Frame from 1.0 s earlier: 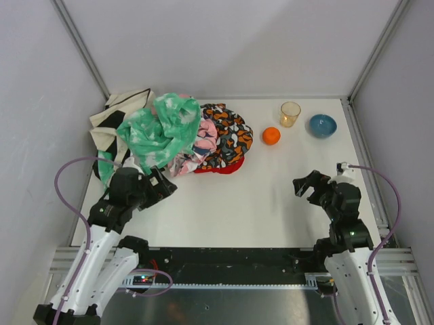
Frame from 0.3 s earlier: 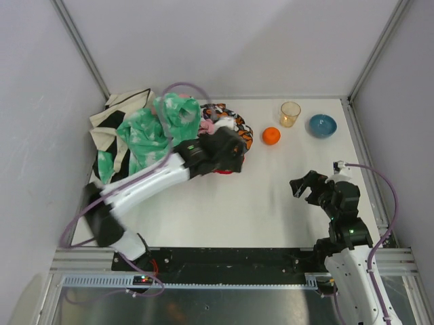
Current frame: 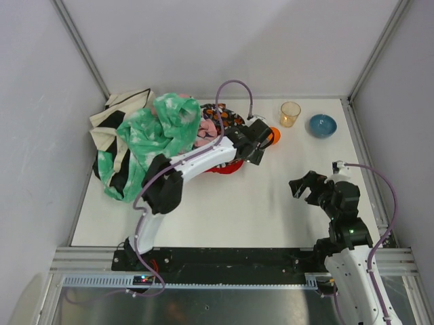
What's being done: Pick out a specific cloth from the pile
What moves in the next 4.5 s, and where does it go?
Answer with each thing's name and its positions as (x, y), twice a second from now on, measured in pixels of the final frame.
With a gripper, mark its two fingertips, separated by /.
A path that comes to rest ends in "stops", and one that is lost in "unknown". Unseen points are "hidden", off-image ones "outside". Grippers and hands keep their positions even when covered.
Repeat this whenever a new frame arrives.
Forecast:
red cloth: (219, 158) (218, 157) (187, 148) (180, 154) (180, 154) (244, 142) (300, 138) (332, 202) stops
orange and black camouflage cloth: (224, 136) (218, 131) (173, 126) (165, 128) (167, 129) (194, 141) (214, 145) stops
pink patterned cloth: (194, 145) (191, 147) (152, 150) (147, 147) (147, 147) (164, 140) (172, 139) stops
green tie-dye cloth: (152, 137) (149, 137) (129, 157) (127, 158) (126, 158) (131, 147) stops
left gripper: (265, 144)/(256, 163) (231, 126)/(225, 136) (153, 120)/(150, 129) (145, 129)/(141, 138) (144, 117)/(156, 135) (138, 119)/(161, 141) (138, 123)/(162, 144) (148, 128)/(171, 149) (149, 130)/(173, 151) (142, 133)/(169, 152)
right gripper: (290, 182)/(296, 198) (286, 183)/(292, 196) (223, 156)/(232, 164) (175, 151)/(186, 156) (190, 148)/(198, 150) (237, 108)/(242, 114) (322, 113)/(324, 121) (322, 178)/(326, 184) (308, 184)/(318, 194) (327, 161)/(341, 171)

